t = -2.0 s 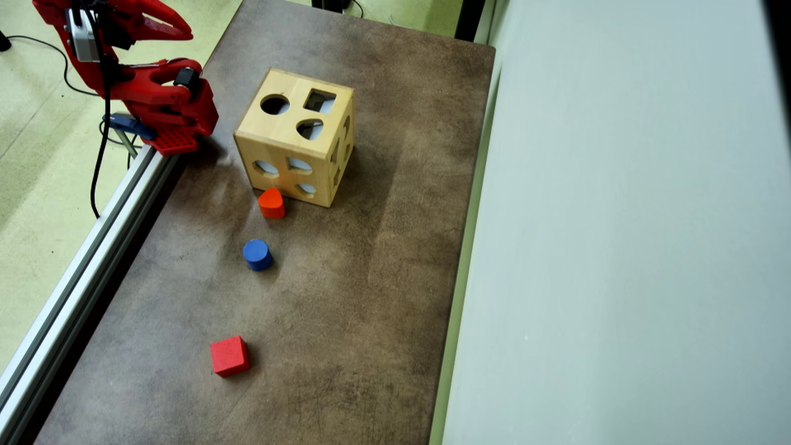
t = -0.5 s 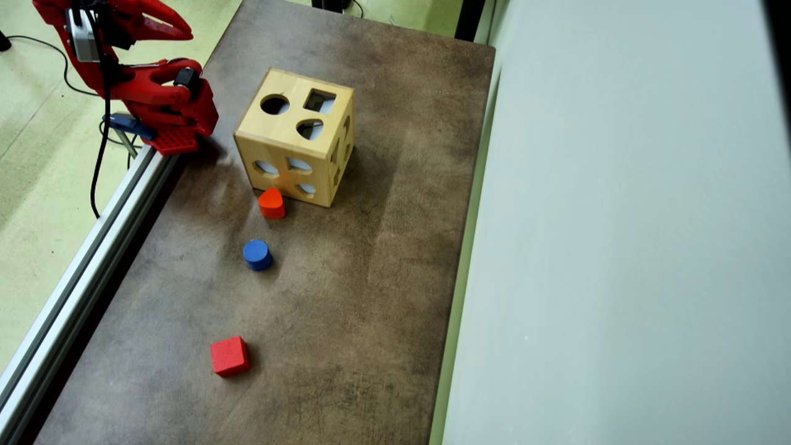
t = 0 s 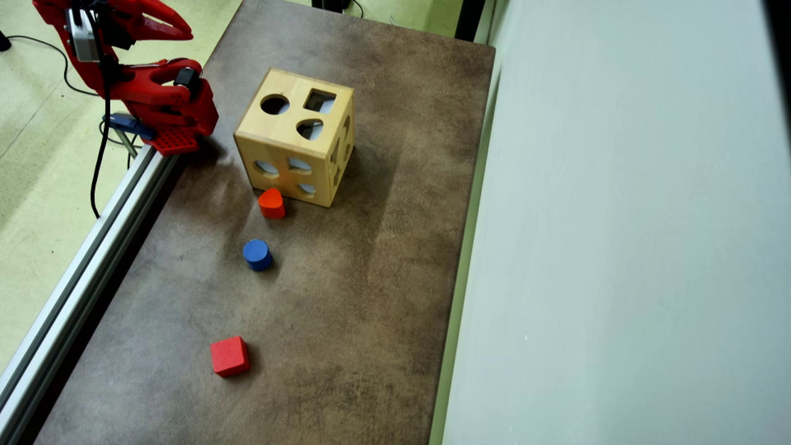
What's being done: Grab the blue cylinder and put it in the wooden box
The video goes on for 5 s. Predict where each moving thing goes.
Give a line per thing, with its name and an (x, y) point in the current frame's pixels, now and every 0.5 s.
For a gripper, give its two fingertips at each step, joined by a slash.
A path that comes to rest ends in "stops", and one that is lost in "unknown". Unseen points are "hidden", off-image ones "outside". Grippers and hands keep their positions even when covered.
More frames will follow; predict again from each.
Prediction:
gripper: (199, 34)/(199, 34) (199, 33)/(199, 34) (226, 28)/(225, 29) (229, 73)/(219, 77) (216, 139)/(204, 135) (218, 170)/(193, 155) (224, 226)/(201, 211) (231, 240)/(208, 225) (231, 241)/(208, 226) (235, 241)/(212, 226) (243, 238)/(219, 224)

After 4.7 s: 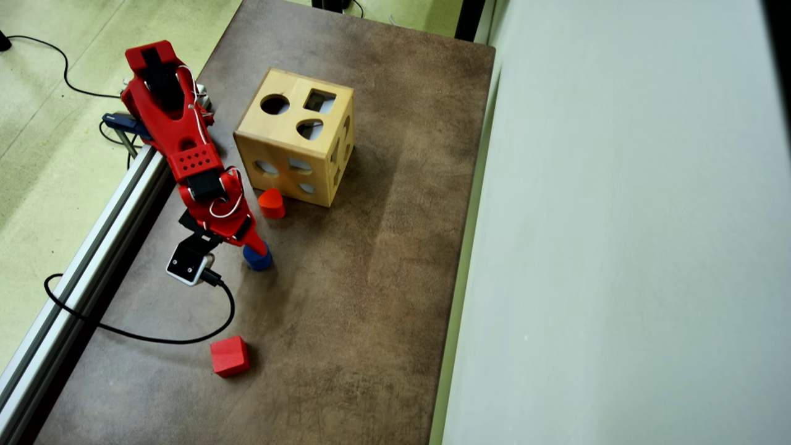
blue cylinder: (257, 255) (257, 255) (257, 255) (257, 255) (257, 255) (257, 255) (256, 254) (254, 248) (257, 222) (268, 174) (285, 116)
gripper: (236, 240)/(212, 225) (243, 238)/(219, 224) (244, 247)/(220, 233) (244, 247)/(220, 232) (245, 251)/(226, 239) (245, 251)/(226, 239) (246, 250)/(227, 239) (246, 250)/(231, 241) (254, 237)/(237, 229) (264, 176)/(246, 171) (284, 110)/(266, 108)

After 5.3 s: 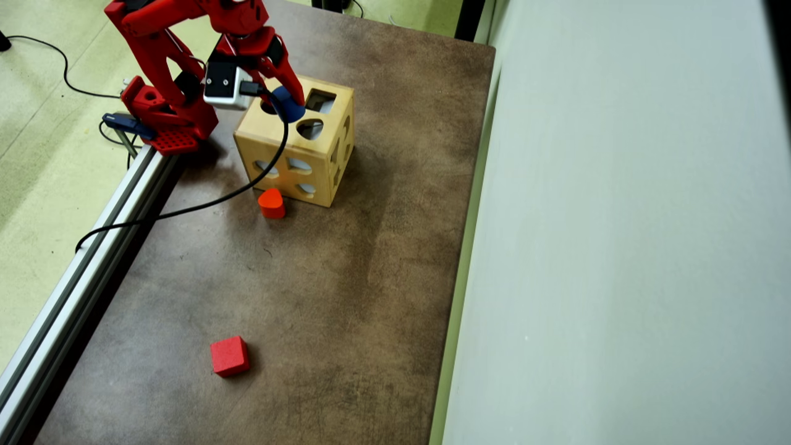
blue cylinder: (287, 104) (282, 80) (272, 78) (268, 87) (268, 91) (268, 94) hidden hidden hidden hidden hidden
gripper: (281, 107)/(264, 104) (277, 82)/(260, 82) (267, 83)/(250, 83) (263, 89)/(246, 87) (261, 92)/(243, 90) (261, 92)/(243, 90) (262, 97)/(244, 94) (262, 97)/(230, 91) (267, 68)/(237, 73) (226, 30)/(222, 36) (191, 11)/(191, 11)

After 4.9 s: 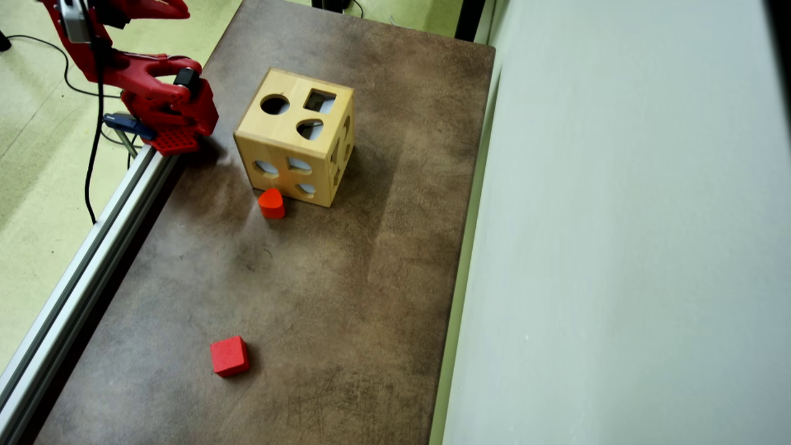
gripper: (197, 13)/(197, 14) (196, 30)/(196, 30) stops

